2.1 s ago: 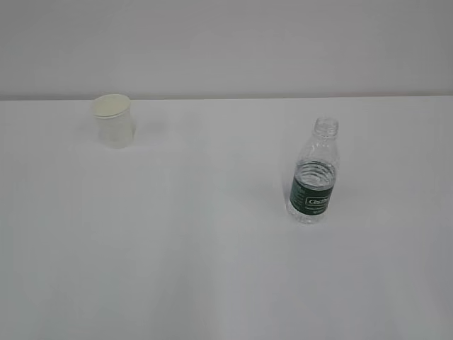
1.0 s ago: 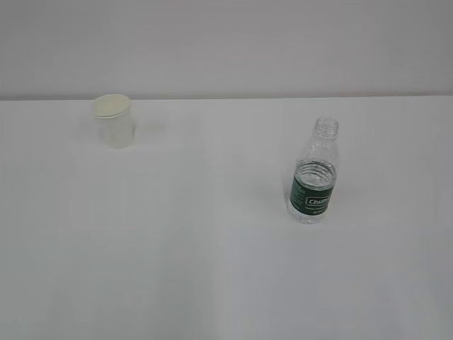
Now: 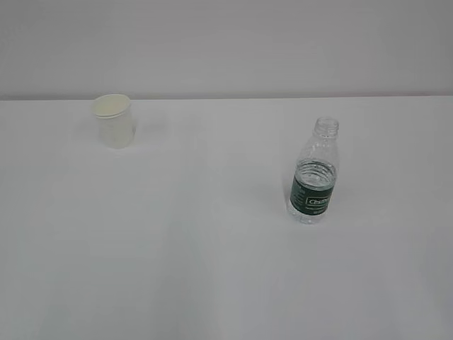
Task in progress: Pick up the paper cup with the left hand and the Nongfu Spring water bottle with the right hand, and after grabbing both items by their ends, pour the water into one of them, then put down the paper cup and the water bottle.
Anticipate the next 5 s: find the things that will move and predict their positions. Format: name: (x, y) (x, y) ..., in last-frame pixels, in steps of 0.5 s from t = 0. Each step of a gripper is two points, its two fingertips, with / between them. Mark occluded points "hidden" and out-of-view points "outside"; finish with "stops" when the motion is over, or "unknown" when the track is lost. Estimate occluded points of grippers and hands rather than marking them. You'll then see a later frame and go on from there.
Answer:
robot's left gripper: outside outside outside outside outside outside outside outside/(12, 102) outside/(28, 102) (13, 121)/(41, 122) (46, 168)/(72, 171)
robot's right gripper: outside outside outside outside outside outside outside outside (417, 101)/outside (387, 129)/(430, 121) (361, 175)/(399, 168)

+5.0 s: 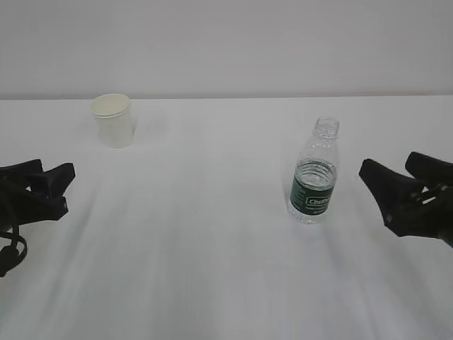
robot's right gripper: (364, 170)/(402, 162) (346, 210)/(382, 200) (330, 211)/(363, 202) (314, 212)/(350, 201) (306, 191)/(342, 181) (298, 194)/(331, 186) (292, 190)/(324, 182) (287, 190)/(318, 182) (286, 184)/(316, 177) (285, 180)/(314, 173) (287, 180)/(311, 174)

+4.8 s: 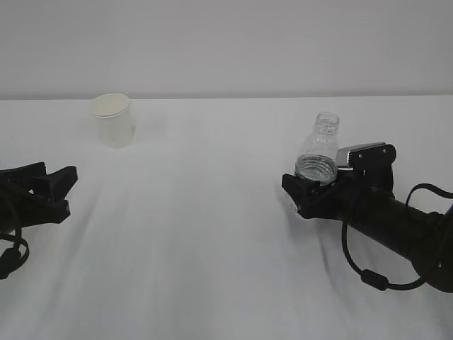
clear water bottle with green label: (316, 168) (316, 167) (316, 167) (320, 171) (327, 171) (334, 167) stops
robot's left gripper: (48, 169)/(73, 172) (48, 169)/(73, 172) (49, 169)/(73, 172) (49, 169)/(73, 172) (64, 166)/(87, 170) (67, 142)/(105, 146) (65, 141)/(97, 143) (80, 149)/(111, 151) (93, 160)/(129, 162) (83, 140)/(119, 141) (93, 134)/(126, 135)
robot's right gripper: (286, 180)/(313, 173) (288, 180)/(310, 174) (288, 181)/(309, 174) (289, 184)/(309, 176) (307, 180)/(330, 171) stops

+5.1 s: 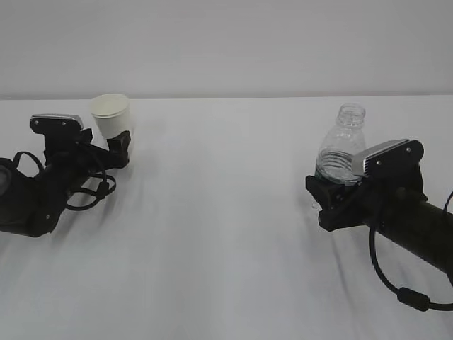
robot's left gripper: (96, 133)/(128, 135) (100, 121)/(129, 124) (105, 123)/(135, 127) (101, 121)/(133, 125) (103, 121)/(134, 126) (110, 114)/(140, 120) (112, 116)/(141, 121) (113, 112)/(141, 117) (114, 113)/(139, 117) (117, 113)/(136, 116) (121, 114)/(140, 119)

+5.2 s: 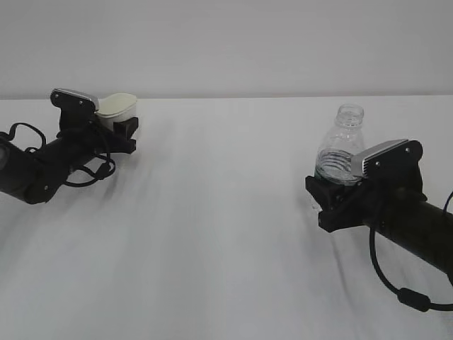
white paper cup: (119, 121) (124, 136) (148, 154) (184, 174) (220, 194) (244, 204) (265, 212) (266, 211) (288, 206) (305, 210) (305, 210)
clear water bottle with green label: (337, 165) (337, 165) (337, 165) (344, 159) (351, 153) (370, 152) (394, 154) (407, 149) (411, 138) (412, 144) (408, 140)
robot's left gripper: (118, 116)/(136, 121) (125, 130)/(143, 135) (153, 145)/(167, 153) (204, 171)/(215, 184) (230, 187)/(240, 203) (256, 202)/(265, 221) (271, 204)/(281, 225) (272, 203)/(282, 224) (302, 199)/(311, 223) (313, 202)/(321, 228) (314, 200)/(322, 226)
robot's right gripper: (309, 181)/(332, 171) (309, 181)/(332, 171) (309, 181)/(332, 170) (309, 181)/(332, 170) (318, 169)/(343, 158) (338, 181)/(365, 169) (356, 172)/(386, 159) (367, 172)/(397, 161) (374, 159)/(405, 147) (377, 174)/(407, 159) (379, 163)/(406, 146)

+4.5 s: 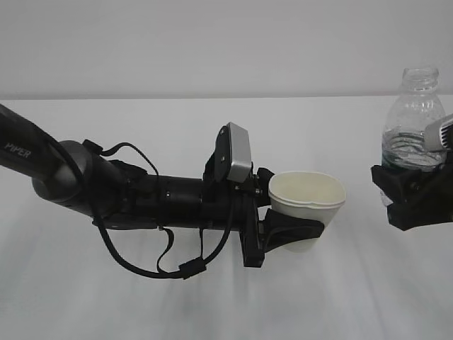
white paper cup: (305, 210) (305, 210) (306, 209) (306, 210) (306, 212) (312, 219) (314, 218) (314, 213) (315, 218) (316, 217) (318, 215)
clear water bottle with green label: (413, 144) (408, 140) (403, 138) (398, 142) (394, 145) (393, 150) (393, 152) (391, 156) (391, 158) (392, 160) (392, 163)
robot's left gripper: (313, 202)/(321, 228) (314, 200)/(322, 226) (314, 200)/(322, 226) (314, 200)/(322, 226) (314, 202)/(322, 229) (319, 209)/(326, 236) (323, 212)/(331, 239) (322, 204)/(331, 230) (323, 209)/(331, 236) (326, 206)/(333, 235) (327, 206)/(334, 235)
robot's right gripper: (376, 173)/(407, 158) (379, 163)/(406, 146) (380, 165)/(405, 145) (381, 167)/(404, 144) (384, 172)/(403, 146) (389, 177)/(406, 149) (393, 177)/(408, 148) (394, 177)/(408, 147) (396, 178)/(407, 147) stops

